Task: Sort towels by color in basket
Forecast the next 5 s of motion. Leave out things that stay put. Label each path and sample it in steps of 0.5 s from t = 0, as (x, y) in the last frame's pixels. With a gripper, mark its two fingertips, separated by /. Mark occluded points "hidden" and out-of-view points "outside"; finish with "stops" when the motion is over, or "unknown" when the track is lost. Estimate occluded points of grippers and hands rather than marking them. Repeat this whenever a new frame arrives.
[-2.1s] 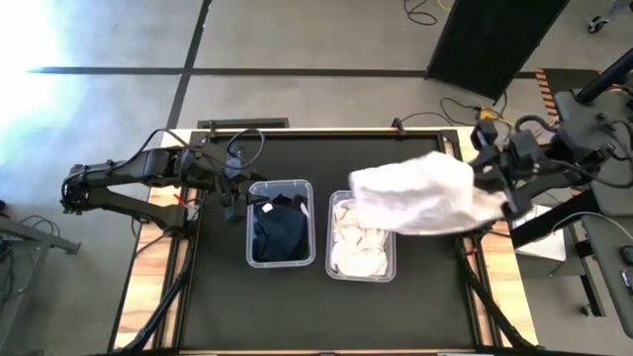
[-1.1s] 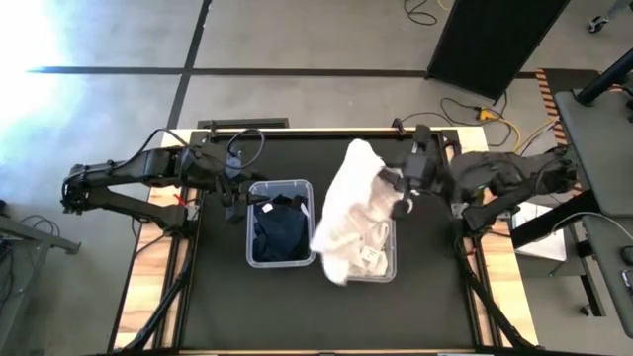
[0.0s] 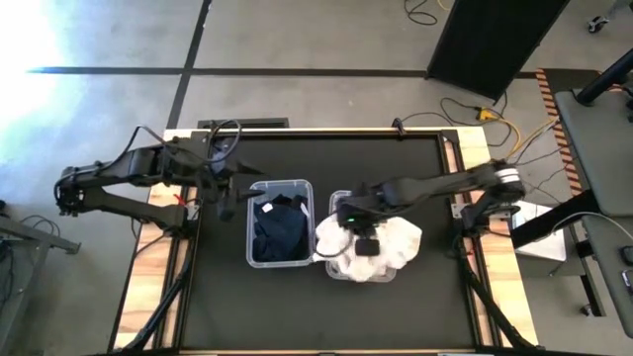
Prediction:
white towel: (368, 240) (369, 237) (367, 235) (364, 235) (361, 235) (358, 234) (355, 228) (358, 231) (366, 228) stops
right gripper: (342, 217)/(342, 222) (348, 211)/(346, 219) (382, 215)/(379, 227) (393, 225)/(391, 238) (373, 228)/(372, 241) (351, 222)/(350, 232) (345, 210)/(343, 219) (345, 216)/(343, 223) (352, 214)/(350, 222) (372, 209)/(370, 217) (371, 215)/(369, 223)

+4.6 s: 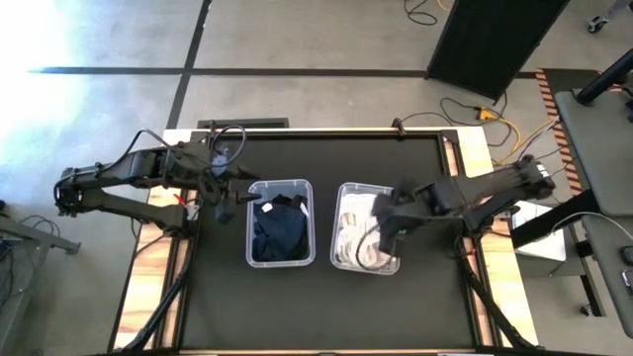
white towel: (366, 227) (362, 225) (353, 214) stops
clear plastic basket: (367, 227) (363, 224) (354, 214) stops
cream towel: (365, 232) (361, 229) (353, 219) stops
left gripper: (261, 178)/(262, 197) (260, 182)/(262, 202) (252, 181)/(253, 200) (251, 189)/(251, 208) (252, 200)/(250, 219) (252, 210)/(248, 229) (250, 214)/(246, 234) (253, 216)/(249, 234) (254, 213)/(251, 231) stops
right gripper: (376, 209)/(374, 217) (370, 216)/(368, 225) (367, 207)/(365, 217) (364, 203)/(363, 213) (361, 202)/(360, 210) (359, 200)/(358, 208) (364, 201)/(364, 213) (379, 207)/(379, 224) (391, 209)/(392, 225) (401, 202)/(402, 213) (397, 206)/(397, 209)

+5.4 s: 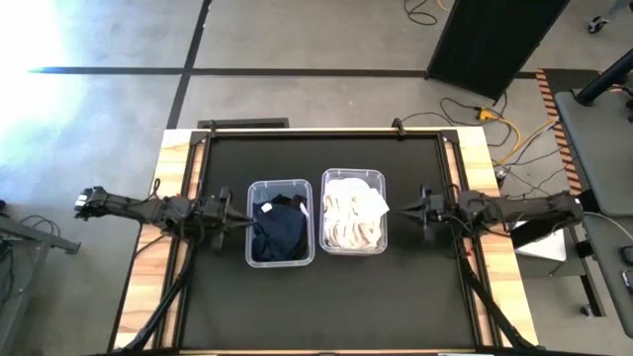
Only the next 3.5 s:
right gripper: (393, 210)/(393, 212) (391, 211)/(391, 213) (391, 211)/(391, 213) (390, 211)/(390, 213) (391, 207)/(391, 209) (392, 206)/(392, 208) (399, 203)/(399, 205) (407, 200)/(407, 202)

